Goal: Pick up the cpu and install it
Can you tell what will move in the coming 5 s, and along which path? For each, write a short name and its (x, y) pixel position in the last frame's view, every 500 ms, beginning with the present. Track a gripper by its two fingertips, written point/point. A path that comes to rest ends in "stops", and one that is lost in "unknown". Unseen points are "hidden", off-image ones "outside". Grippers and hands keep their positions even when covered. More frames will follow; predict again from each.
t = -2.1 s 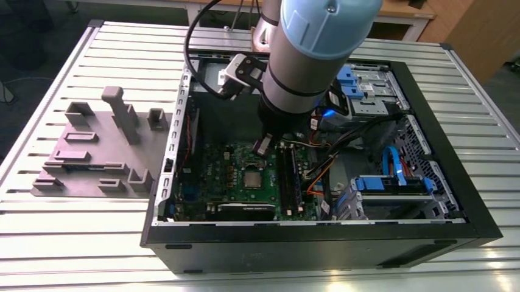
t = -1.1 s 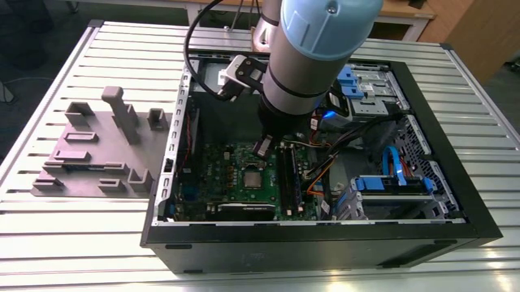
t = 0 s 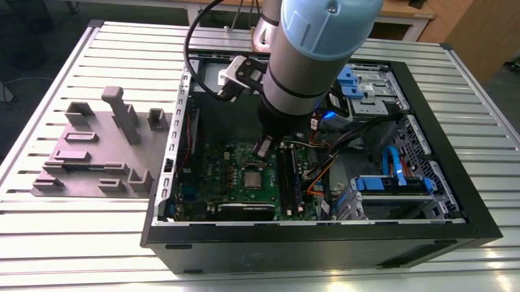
metal CPU socket cover: (253, 161) (253, 161) (253, 162) (253, 162) (253, 167) (253, 171) (253, 176) (253, 180) stops
gripper: (270, 148)/(269, 148) (270, 148)/(269, 148) (270, 149)/(269, 149) (270, 149)/(269, 149) (270, 149)/(269, 150) (270, 150)/(270, 150) (270, 150)/(270, 150) (269, 151)/(269, 152) (269, 155)/(269, 155) (267, 159)/(267, 159) (261, 159)/(261, 159)

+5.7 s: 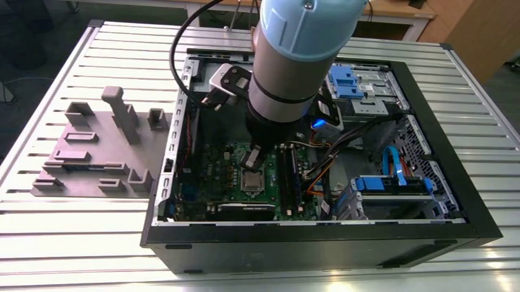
gripper: (261, 159)/(261, 160) (261, 160)/(261, 160) (261, 160)/(261, 160) (263, 160)/(263, 160) (271, 160)/(270, 160) (273, 159)/(273, 159) (273, 154)/(273, 154) (272, 147)/(272, 148) (279, 146)/(279, 146) (280, 141)/(280, 142) (280, 140)/(280, 140)

